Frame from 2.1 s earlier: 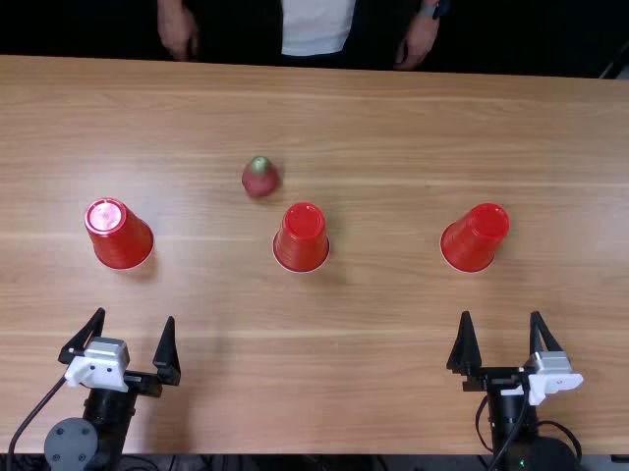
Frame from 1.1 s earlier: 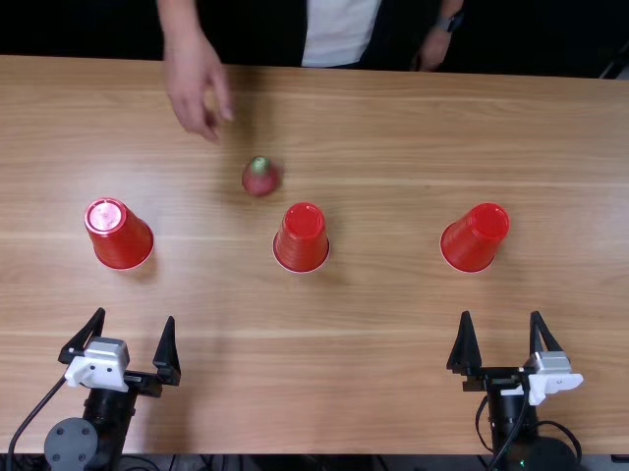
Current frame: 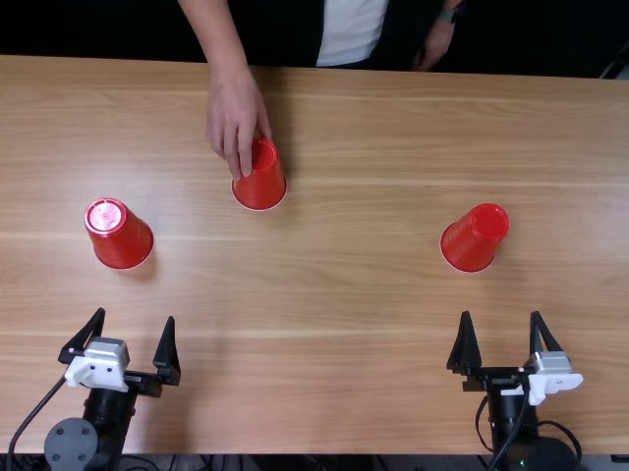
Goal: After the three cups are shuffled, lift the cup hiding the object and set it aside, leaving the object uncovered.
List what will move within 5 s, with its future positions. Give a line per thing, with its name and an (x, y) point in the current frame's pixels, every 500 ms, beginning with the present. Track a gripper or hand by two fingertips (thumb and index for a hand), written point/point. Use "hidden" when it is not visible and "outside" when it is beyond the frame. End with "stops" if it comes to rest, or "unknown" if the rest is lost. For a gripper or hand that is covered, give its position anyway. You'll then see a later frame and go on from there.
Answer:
red plastic cup: (119, 235) (119, 235) (119, 235) (158, 262) (314, 288) (455, 238) (456, 221) stops
red plastic cup: (258, 176) (287, 213) (295, 230) (295, 230) (295, 230) (295, 230) (295, 230) (295, 230) (286, 234) (201, 225) (134, 209)
red plastic cup: (474, 238) (474, 238) (474, 238) (453, 222) (324, 193) (159, 202) (134, 214) (134, 212) (147, 202) (243, 202) (309, 221)
hand on the left: (269, 139)/(247, 175) (300, 176)/(277, 213) (243, 179)/(219, 218) (167, 195)/(155, 232) (305, 242)/(318, 267) (424, 207)/(457, 224) (376, 169)/(408, 173) (249, 122)/(261, 127) (171, 131)/(161, 154) (239, 155)/(247, 176) (301, 173)/(317, 193)
hand on the right: (416, 63)/(415, 71) (424, 57)/(425, 67) (440, 92)/(450, 115) (445, 154)/(461, 187) (328, 154)/(321, 175) (170, 167)/(142, 177) (199, 153)/(176, 166) (309, 110)/(301, 136) (310, 144)/(304, 184) (205, 155)/(197, 211) (135, 129)/(125, 195)

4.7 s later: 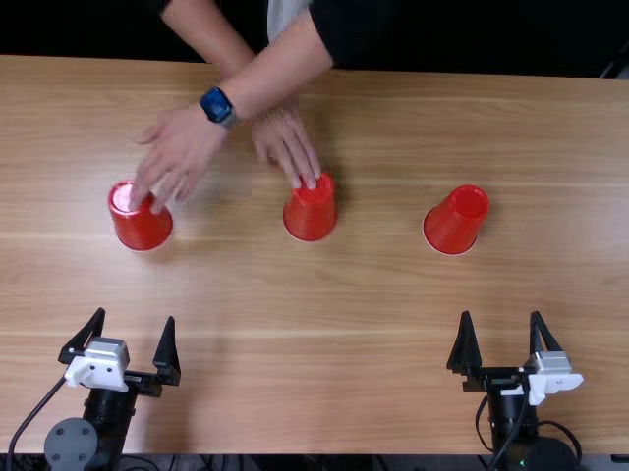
red plastic cup: (311, 207) (308, 228) stops
hand on the left: (299, 159)/(316, 179) (289, 154)/(300, 175) (225, 36)/(219, 60) (184, 26)/(171, 35) (256, 44)/(249, 56) (237, 36)/(229, 49) (204, 39)/(194, 48) (206, 35)/(194, 43) (213, 34)/(201, 39) (220, 34)/(210, 36) (227, 39)/(218, 42)
hand on the right: (138, 140)/(131, 205) (150, 108)/(138, 169) (247, 40)/(231, 67) (427, 8)/(432, 12) (465, 70)/(474, 76) (433, 67)/(441, 74) (398, 46)/(399, 55) (407, 61)/(410, 68) (409, 60)/(414, 66) (407, 54)/(415, 59) (413, 53)/(419, 59)
robot's left gripper: (107, 309)/(172, 318) (107, 309)/(172, 318) (107, 309)/(172, 318) (107, 309)/(172, 318) (107, 309)/(172, 318) (105, 310)/(171, 318) (55, 285)/(134, 287) (32, 276)/(118, 273) (37, 268)/(121, 265) (53, 266)/(132, 264) (54, 260)/(132, 257)
robot's right gripper: (466, 311)/(533, 310) (466, 311)/(533, 310) (466, 311)/(533, 310) (466, 311)/(533, 310) (467, 311)/(534, 310) (482, 308)/(552, 311) (524, 289)/(605, 296) (529, 264)/(614, 271) (501, 266)/(580, 264) (474, 277)/(546, 272) (470, 281)/(540, 276)

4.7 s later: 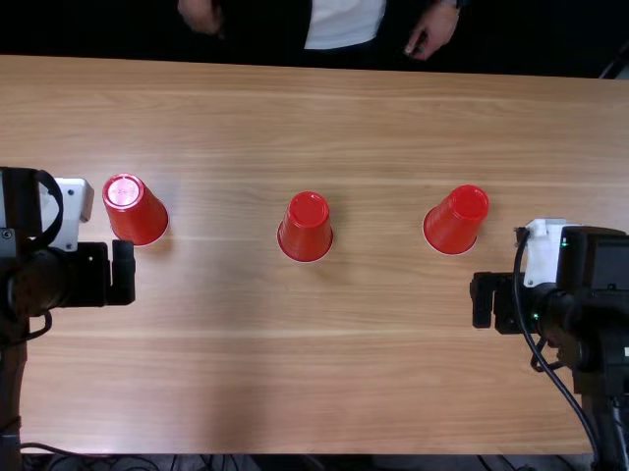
red plastic cup: (135, 211) (135, 211) (135, 211) (135, 211) (135, 211) (135, 211) (135, 213) (119, 181) (49, 201) (44, 258) (53, 269)
hand on the left: (222, 33)/(212, 34) (230, 42)/(220, 46) (236, 50)/(226, 57) (232, 53)/(221, 61) (227, 57)/(217, 64) (216, 60)/(203, 66) (182, 58)/(159, 64) (206, 54)/(194, 61) (228, 46)/(219, 54) (254, 45)/(244, 57) (271, 33)/(259, 45)
hand on the right: (407, 52)/(415, 57) (415, 54)/(422, 61) (422, 56)/(427, 64) (421, 60)/(426, 67) (420, 63)/(425, 71) (411, 65)/(415, 72) (380, 55)/(386, 62) (397, 55)/(398, 64) (439, 52)/(424, 58) (461, 60)/(464, 70) (483, 67)/(489, 73)
robot's left gripper: (54, 266)/(133, 264) (53, 256)/(130, 254) (72, 220)/(142, 219) (85, 208)/(150, 209) (92, 197)/(154, 199) (97, 201)/(155, 202) (109, 201)/(144, 202) (88, 174)/(127, 173) (17, 204)/(59, 194) (9, 253)/(48, 240) (20, 267)/(60, 253)
robot's right gripper: (471, 283)/(542, 279) (471, 280)/(541, 275) (466, 278)/(536, 274) (465, 277)/(535, 275) (464, 280)/(533, 279) (463, 282)/(532, 281) (462, 285)/(530, 284) (461, 285)/(529, 284) (462, 276)/(530, 275) (462, 264)/(531, 262) (462, 266)/(531, 264)

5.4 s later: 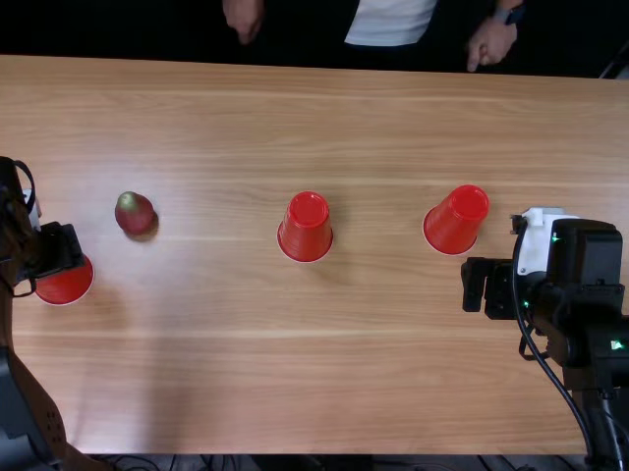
red plastic cup: (57, 274) (38, 275) (36, 269) stops
hand on the left: (255, 32)/(245, 44) (233, 49)/(221, 56) (229, 51)/(218, 59) (232, 53)/(222, 61) (236, 53)/(227, 62) (238, 53)/(229, 62) (240, 53)/(231, 63) (240, 54)/(232, 63) (240, 54)/(231, 62) stops
hand on the right: (482, 59)/(471, 71) (455, 58)/(447, 71) (441, 52)/(436, 71) (435, 57)/(431, 71) (434, 66)/(437, 72) (434, 65)/(441, 69) (435, 62)/(442, 66) (438, 61)/(444, 66) (438, 61)/(444, 66) (436, 61)/(441, 66) (433, 61)/(438, 67)
robot's left gripper: (17, 276)/(70, 258) outside/(54, 228) (37, 234)/(111, 223) (77, 257)/(150, 255) (74, 299)/(148, 297) (73, 363)/(145, 360) (69, 375)/(139, 367) (62, 339)/(134, 332) (89, 314)/(157, 316) (96, 310)/(163, 315) (97, 310)/(163, 315)
robot's right gripper: (462, 266)/(531, 265) (462, 267)/(531, 265) (461, 269)/(530, 268) (461, 285)/(530, 284) (463, 307)/(533, 305) (468, 348)/(538, 346) (468, 379)/(539, 376) (471, 371)/(544, 368) (476, 315)/(551, 311) (461, 312)/(530, 309) (461, 312)/(531, 309)

